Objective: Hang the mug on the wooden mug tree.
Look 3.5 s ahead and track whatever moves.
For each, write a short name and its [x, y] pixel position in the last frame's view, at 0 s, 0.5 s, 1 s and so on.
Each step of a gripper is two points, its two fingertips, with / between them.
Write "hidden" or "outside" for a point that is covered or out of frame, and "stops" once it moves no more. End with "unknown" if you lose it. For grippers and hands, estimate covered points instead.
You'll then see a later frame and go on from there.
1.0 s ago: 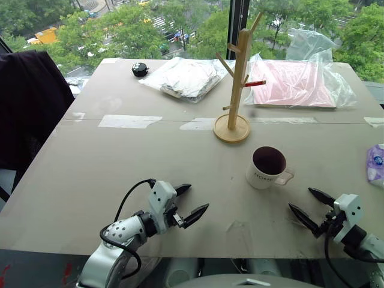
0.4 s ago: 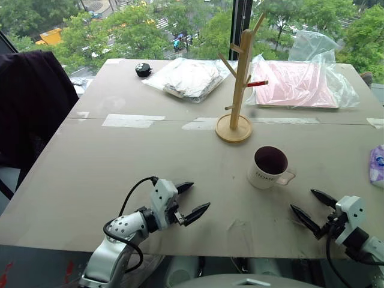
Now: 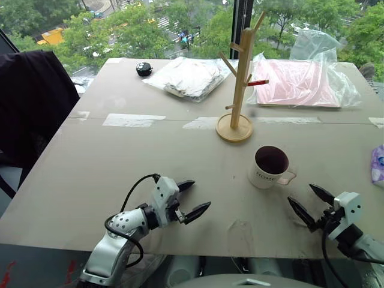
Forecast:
white mug with dark interior: [268, 168] [268, 168] [271, 170] [275, 167] [281, 116] [271, 100] [255, 104] [253, 105]
left gripper: [195, 181]/[211, 202] [223, 170]/[235, 200] [226, 177]/[236, 209] [226, 168]/[239, 198] [220, 124]/[244, 142] [215, 106]/[244, 121] [219, 105]/[248, 121] [209, 139]/[232, 157]
right gripper: [287, 197]/[309, 184] [279, 181]/[301, 170] [284, 178]/[292, 173] [286, 169]/[292, 162] [290, 103]/[293, 98] [277, 83]/[279, 77] [263, 88]/[266, 66] [278, 144]/[292, 123]

